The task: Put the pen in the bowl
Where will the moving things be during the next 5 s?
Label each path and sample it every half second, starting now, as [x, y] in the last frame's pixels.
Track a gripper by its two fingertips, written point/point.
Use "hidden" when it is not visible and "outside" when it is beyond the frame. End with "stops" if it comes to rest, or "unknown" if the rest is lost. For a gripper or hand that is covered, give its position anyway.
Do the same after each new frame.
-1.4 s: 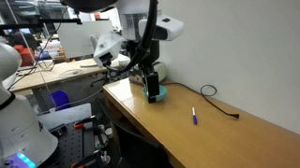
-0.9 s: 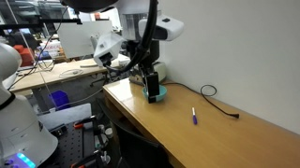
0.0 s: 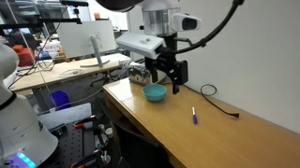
gripper: [175, 94]/[156, 83] [206, 97]/[185, 89] [196, 93]/[177, 87] [191, 96]/[173, 92] [192, 96]/[174, 92] [192, 96]/[174, 92] [190, 96]/[172, 94] [191, 100]/[176, 101] [197, 109]/[182, 110] [199, 113]/[186, 114] [195, 116]/[190, 116]

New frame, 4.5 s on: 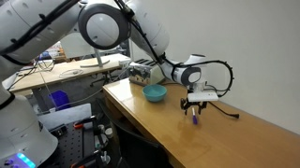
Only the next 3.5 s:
purple and white pen: [195, 116] [194, 117] [192, 116] [190, 108] [175, 96] [159, 91] [154, 88] [154, 93]
gripper: [199, 114]/[186, 115] [194, 116]/[190, 116] [193, 116]/[191, 116] [191, 107]/[189, 107] [176, 96]/[174, 95] [158, 90]/[156, 90] [153, 87]/[152, 88] [155, 87]/[152, 87]

